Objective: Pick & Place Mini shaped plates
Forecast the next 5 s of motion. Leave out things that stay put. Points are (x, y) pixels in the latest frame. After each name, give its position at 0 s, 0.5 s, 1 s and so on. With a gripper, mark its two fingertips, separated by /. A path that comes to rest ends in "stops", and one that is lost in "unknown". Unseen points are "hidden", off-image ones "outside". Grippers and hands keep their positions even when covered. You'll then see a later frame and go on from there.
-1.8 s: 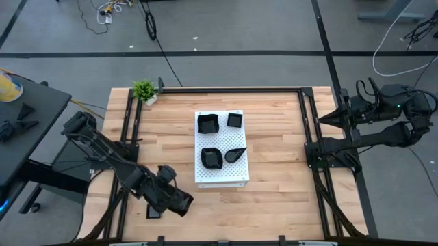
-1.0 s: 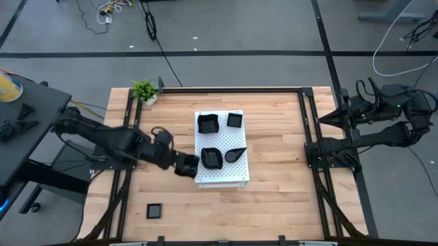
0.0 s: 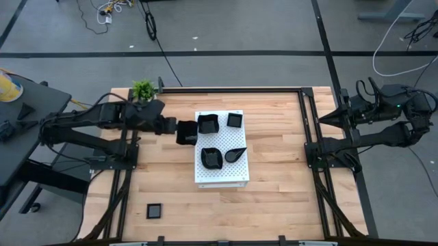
black wavy square bowl: (187, 133) (190, 117) (191, 112) (200, 114) (207, 117) (209, 119) stops
robot's left gripper: (180, 127)/(180, 127) (183, 115)/(183, 114) (183, 109)/(183, 109) (195, 111)/(195, 111) (200, 115)/(201, 115) (203, 117)/(203, 117) stops

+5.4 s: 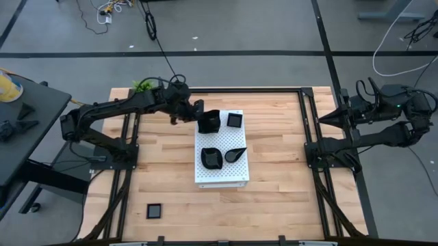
robot's left gripper: (203, 118)/(203, 118) (199, 120)/(199, 120) (199, 119)/(200, 119) (198, 120)/(201, 119) (197, 122)/(200, 122) (199, 117)/(202, 117) (198, 119)/(200, 121) (190, 134)/(191, 138) (173, 157)/(173, 160) (162, 177)/(161, 181) (158, 191)/(156, 194)

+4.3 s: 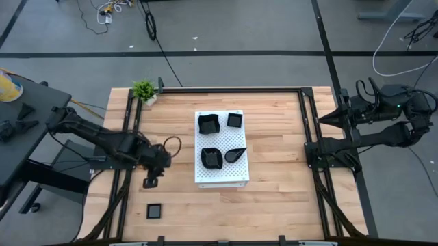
small black square plate: (154, 211) (154, 211) (154, 211) (154, 211) (154, 211) (153, 212) (152, 214) (151, 215) (146, 219) (146, 221) (142, 212)
robot's left gripper: (164, 172)/(163, 175) (161, 188)/(159, 191) (159, 191)/(155, 198) (157, 198)/(152, 207) (156, 203)/(152, 212) (155, 204)/(152, 211) (153, 207)/(152, 210) (151, 210)/(151, 210) (146, 213)/(146, 213) (146, 215)/(146, 216) (144, 206)/(143, 206)

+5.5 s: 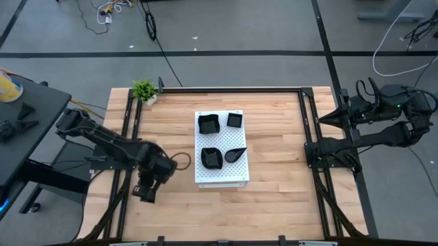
small black square plate: (148, 195) (159, 173) (169, 150) (188, 126) (207, 113) (224, 103) (236, 103) (240, 105) (243, 107) (243, 109) (239, 111)
robot's left gripper: (147, 189)/(147, 189) (156, 168)/(156, 168) (164, 146)/(164, 146) (182, 123)/(182, 123) (200, 104)/(200, 104) (218, 98)/(218, 98) (226, 98)/(226, 98) (234, 108)/(234, 108) (236, 110)/(236, 110) stops

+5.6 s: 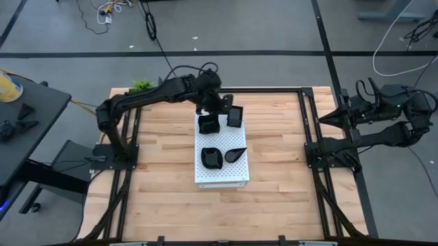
robot's left gripper: (229, 113)/(229, 113) (229, 115)/(229, 115) (230, 117)/(230, 117) (229, 120)/(229, 120) (228, 118)/(228, 118) (228, 117)/(229, 117) (228, 117)/(229, 117) (228, 118)/(229, 118) (227, 118)/(229, 117) (231, 111)/(234, 111) (235, 122)/(235, 122)

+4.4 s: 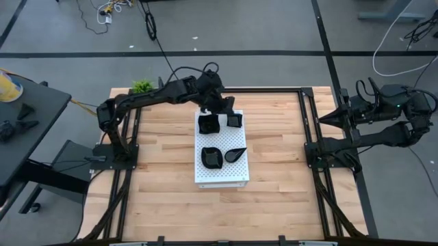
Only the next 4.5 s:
robot's left gripper: (230, 114)/(233, 113) (234, 120)/(235, 120) (233, 127)/(233, 127) (232, 124)/(232, 124) (231, 124)/(231, 124) (230, 122)/(230, 122) (230, 122)/(230, 122) (233, 114)/(233, 114) (233, 128)/(233, 128) (233, 130)/(233, 130)

